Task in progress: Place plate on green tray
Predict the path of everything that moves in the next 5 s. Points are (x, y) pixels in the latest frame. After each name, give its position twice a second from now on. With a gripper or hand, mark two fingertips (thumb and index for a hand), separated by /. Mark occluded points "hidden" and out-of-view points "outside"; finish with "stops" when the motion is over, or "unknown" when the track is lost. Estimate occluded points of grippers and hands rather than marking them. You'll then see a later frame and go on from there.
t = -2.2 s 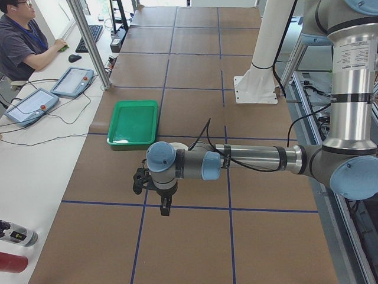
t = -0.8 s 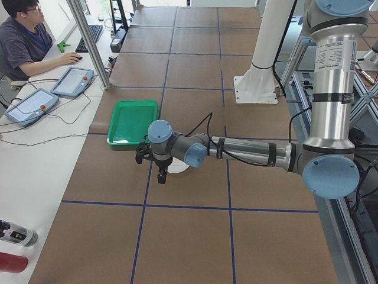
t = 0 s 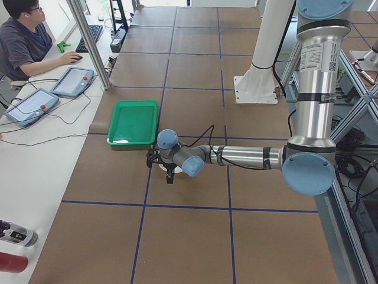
white plate with yellow utensil: (175, 157) (175, 157) (175, 157) (175, 157) (175, 157) (175, 157) (176, 156) (176, 154) (170, 138) (162, 125) (150, 117)
black robot gripper: (169, 183)/(170, 176) (170, 181)/(171, 174) (170, 180)/(171, 173) (171, 179)/(171, 173) (171, 178)/(172, 173) (172, 177)/(172, 172) (171, 176)/(172, 172) (169, 175)/(171, 171) (165, 160)/(166, 156) (157, 147)/(158, 143) (145, 137)/(146, 133)
human hand: (77, 60)/(81, 56) (73, 57)/(75, 54) (56, 46)/(59, 44) outside outside outside outside outside outside outside outside

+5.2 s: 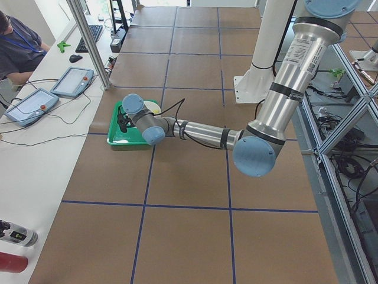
white plate with yellow utensil: (145, 114) (140, 117) (136, 120) stops
black robot gripper: (141, 134)/(142, 130) (137, 135)/(138, 131) (133, 136)/(135, 132) (133, 137)/(134, 133) (133, 137)/(135, 132) (135, 134)/(136, 129) (136, 125)/(138, 120) (136, 135)/(139, 130) (140, 160)/(143, 154) (161, 193)/(163, 187) (175, 212)/(175, 205)

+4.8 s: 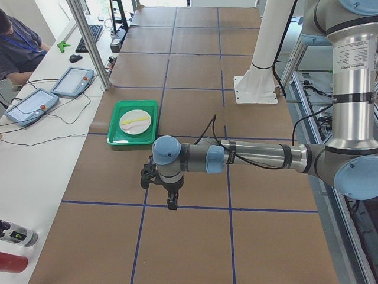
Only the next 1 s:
black robot gripper: (172, 209)/(173, 203) (178, 214)/(178, 207) (181, 217)/(181, 210)

